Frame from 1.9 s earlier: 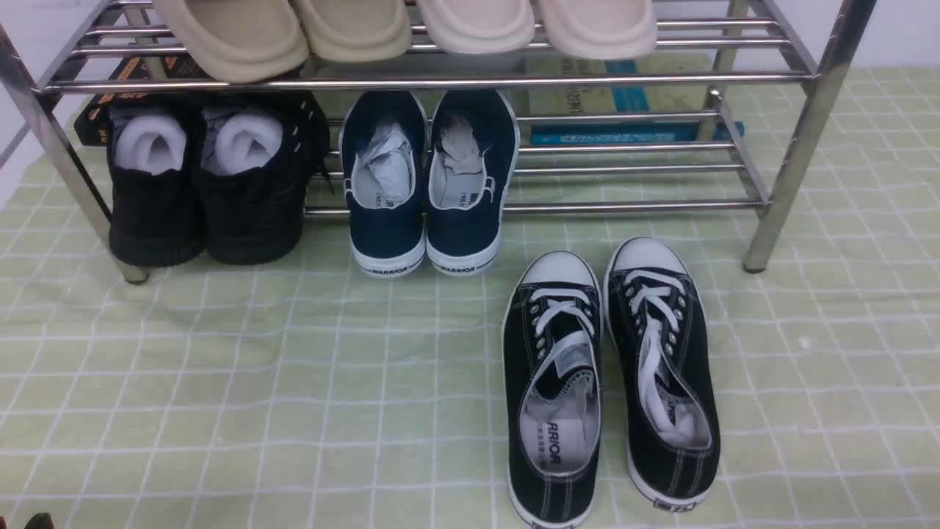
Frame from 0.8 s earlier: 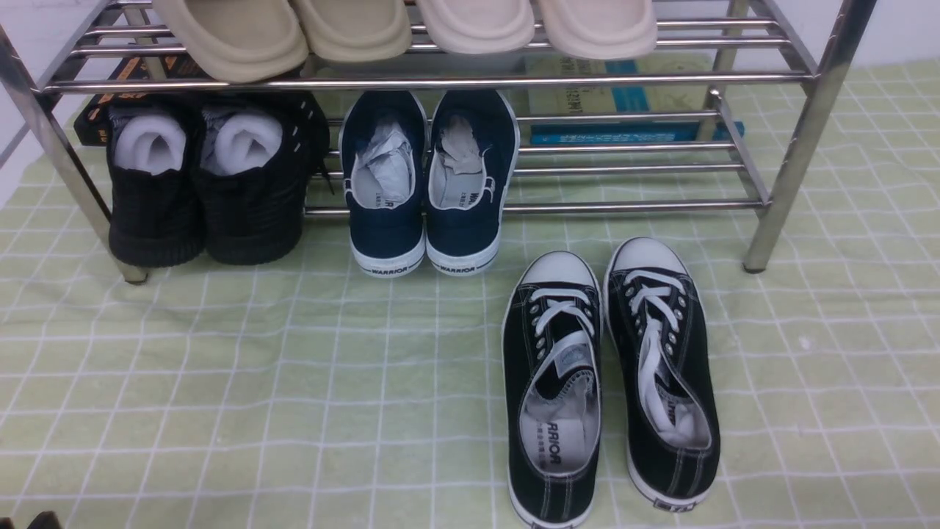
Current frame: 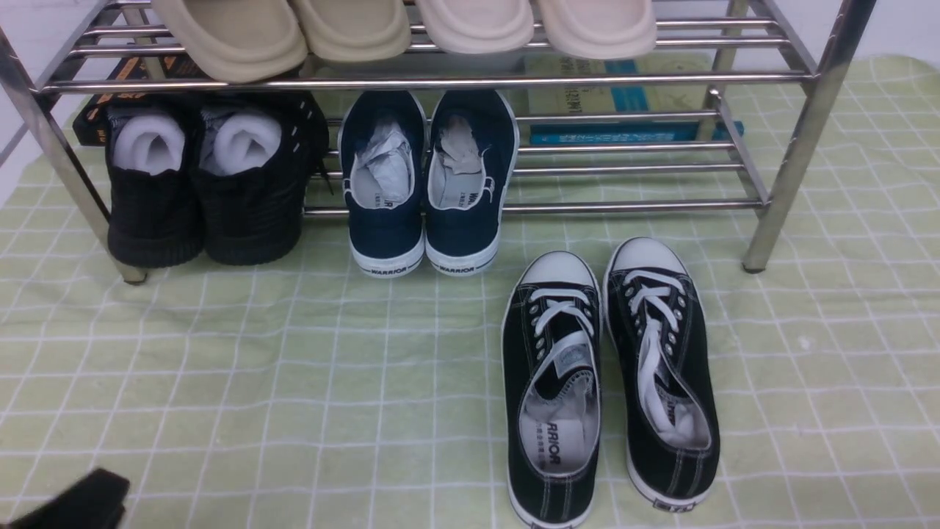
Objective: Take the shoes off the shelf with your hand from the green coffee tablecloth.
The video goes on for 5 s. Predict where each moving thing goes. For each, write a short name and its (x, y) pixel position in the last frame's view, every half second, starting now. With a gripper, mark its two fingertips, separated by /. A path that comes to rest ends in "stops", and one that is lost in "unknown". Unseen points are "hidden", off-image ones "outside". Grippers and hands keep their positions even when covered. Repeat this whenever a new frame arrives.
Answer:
navy canvas shoe: (383, 178) (383, 178) (383, 178) (383, 178) (383, 178) (379, 181) (357, 188) (285, 192) (223, 252) (175, 394) (188, 399)
robot's left gripper: (107, 513)/(110, 489) (51, 458)/(56, 454) (220, 272)/(266, 255) (341, 195)/(390, 183) (340, 192)/(386, 186) (365, 202)/(372, 201) (333, 194)/(338, 193) (263, 173)/(269, 172) (129, 253)/(137, 252) (110, 415)/(116, 412) (127, 423)/(133, 420)

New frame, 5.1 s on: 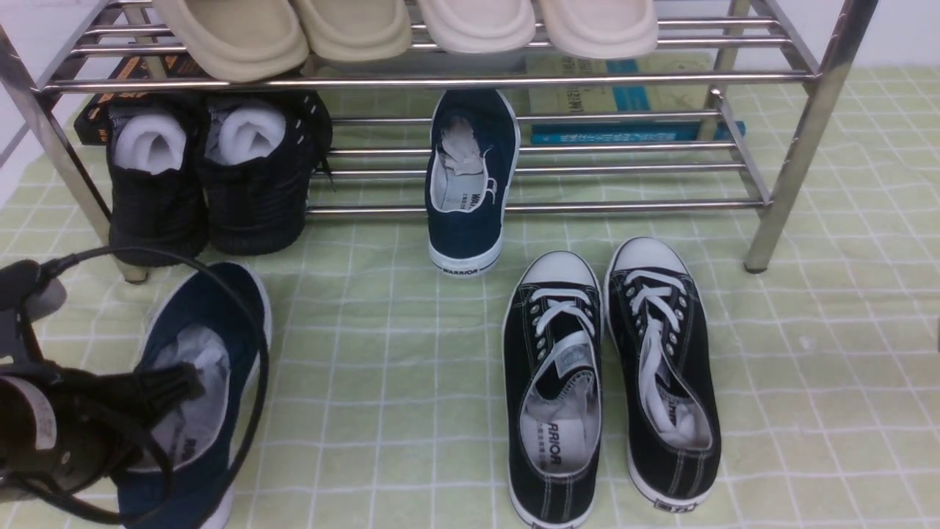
navy canvas shoe: (191, 400) (237, 397) (271, 392) (256, 379) (246, 384) stops
robot's left gripper: (131, 432)/(137, 429) (190, 420)/(196, 418) (225, 413)/(230, 411) (195, 395)/(200, 392) (200, 413)/(205, 411) (186, 426)/(223, 414) (107, 373)/(166, 348) (103, 361)/(133, 347) (102, 370)/(127, 359) (89, 399)/(115, 389) (100, 414)/(110, 412)
robot's right gripper: outside (925, 347)/(927, 347) (928, 346)/(932, 346) (915, 350)/(919, 350) (899, 361)/(905, 361) (897, 367)/(905, 367) (895, 378)/(904, 378) (890, 391)/(900, 390) (777, 411)/(786, 405) (565, 302)/(567, 301) (435, 200)/(449, 195)

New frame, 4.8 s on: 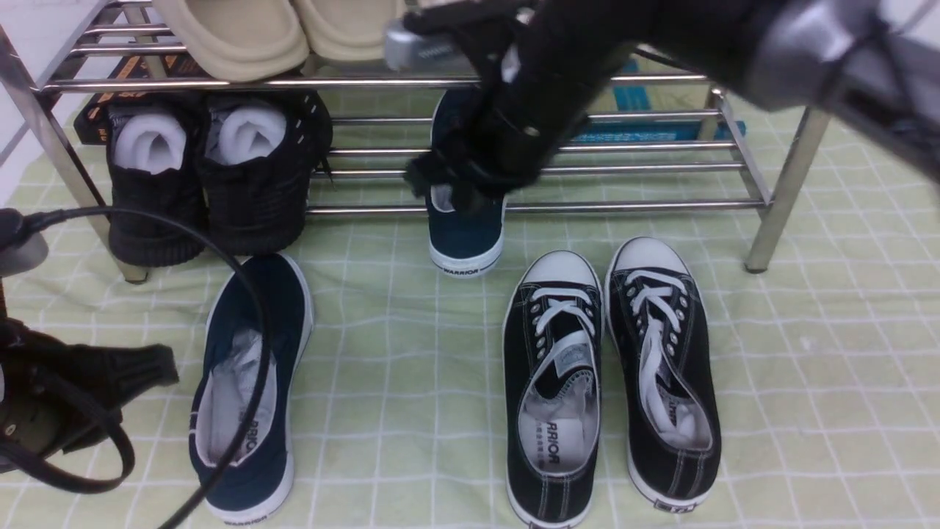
navy canvas shoe: (470, 178) (470, 178) (466, 182) (477, 204) (414, 364) (423, 341) (397, 354) (395, 372) stops
robot's left gripper: (85, 413)/(111, 405) (107, 415)/(107, 415) (104, 420)/(104, 419) (95, 423)/(97, 423) (92, 423)/(96, 422) (89, 425)/(95, 424) (87, 426)/(97, 424) (87, 427)/(97, 425) (92, 430)/(101, 428) stops
robot's right gripper: (457, 205)/(459, 204) (410, 210)/(448, 196) (437, 219)/(441, 218) (468, 213)/(473, 212) (401, 374)/(407, 371) (386, 358)/(391, 356) (353, 389)/(360, 388) (313, 397)/(371, 378) (517, 74)/(525, 70) outside (820, 428)/(820, 427)

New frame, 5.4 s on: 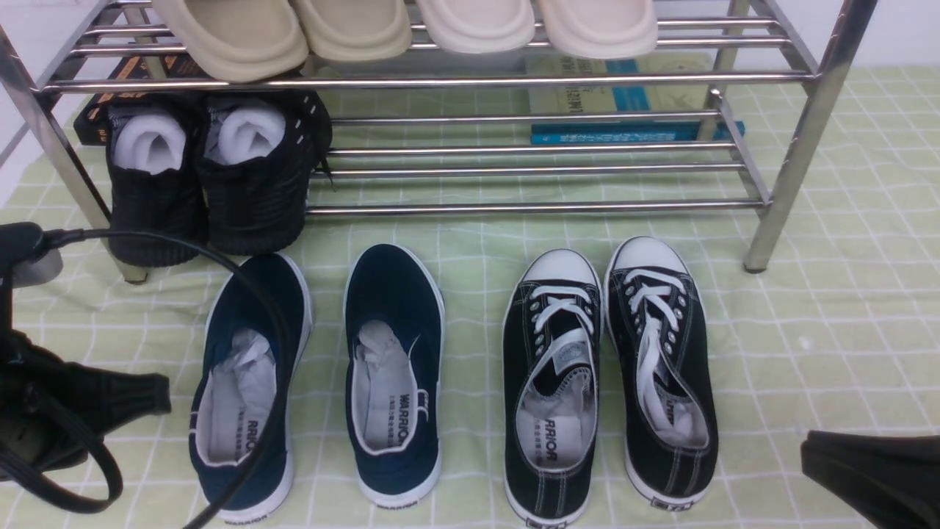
robot's left gripper: (78, 426)/(92, 424) (76, 427)/(94, 424) (78, 424)/(96, 421) (91, 381)/(91, 381) (5, 421)/(5, 421) (46, 404)/(46, 404) (46, 418)/(48, 418) (37, 484)/(42, 484) outside outside outside
robot's right gripper: (806, 461)/(808, 459) (821, 461)/(824, 457) outside outside outside outside stops

